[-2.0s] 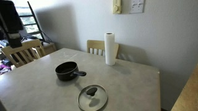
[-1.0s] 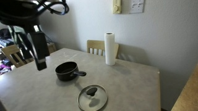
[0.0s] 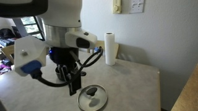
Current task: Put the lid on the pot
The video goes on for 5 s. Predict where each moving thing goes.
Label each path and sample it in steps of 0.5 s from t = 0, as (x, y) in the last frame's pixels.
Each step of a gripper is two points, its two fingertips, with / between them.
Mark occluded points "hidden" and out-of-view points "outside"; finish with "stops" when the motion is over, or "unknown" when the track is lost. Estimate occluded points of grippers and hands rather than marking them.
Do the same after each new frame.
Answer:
black robot gripper: (73, 94)/(67, 81) (87, 93)/(81, 82) (93, 95)/(85, 86) (98, 99)/(88, 89) (99, 98)/(88, 90) (101, 99)/(89, 91) (101, 97)/(91, 90) (99, 96)/(91, 88) (97, 97)/(90, 89) (94, 98)/(89, 89) (92, 99)/(88, 90)

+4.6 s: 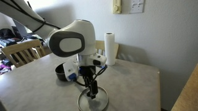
glass lid with black knob: (93, 99) (93, 99) (93, 99) (93, 99) (93, 99) (94, 99) (94, 94) (98, 82) (105, 74) (97, 64) (81, 59)
black robot gripper: (93, 98)/(88, 89) (92, 99)/(88, 90) (91, 99)/(87, 91) (92, 101)/(88, 92) (92, 101)/(89, 94) (92, 100)/(90, 96) (93, 93)/(90, 89) (97, 80)/(94, 77) (102, 71)/(99, 68) (95, 62)/(92, 59) (78, 57)/(76, 54)

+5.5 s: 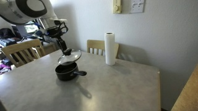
glass lid with black knob: (70, 57) (67, 59) (62, 60) (64, 62) (69, 63) (68, 64) (67, 65) (66, 66) stops
black robot gripper: (66, 55)/(65, 53) (64, 58)/(63, 55) (58, 59)/(57, 56) (60, 60)/(59, 58) (65, 61)/(65, 59) (65, 62)/(64, 60) (63, 63)/(63, 61) (61, 64)/(62, 61) (60, 65)/(62, 61) (58, 67)/(61, 62) (58, 67)/(61, 62)

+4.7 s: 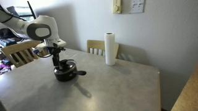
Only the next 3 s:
black robot gripper: (58, 69)/(61, 63) (58, 66)/(61, 61) (61, 65)/(62, 62) (61, 65)/(61, 63) (61, 65)/(61, 63) (60, 66)/(61, 63) (59, 66)/(61, 62)

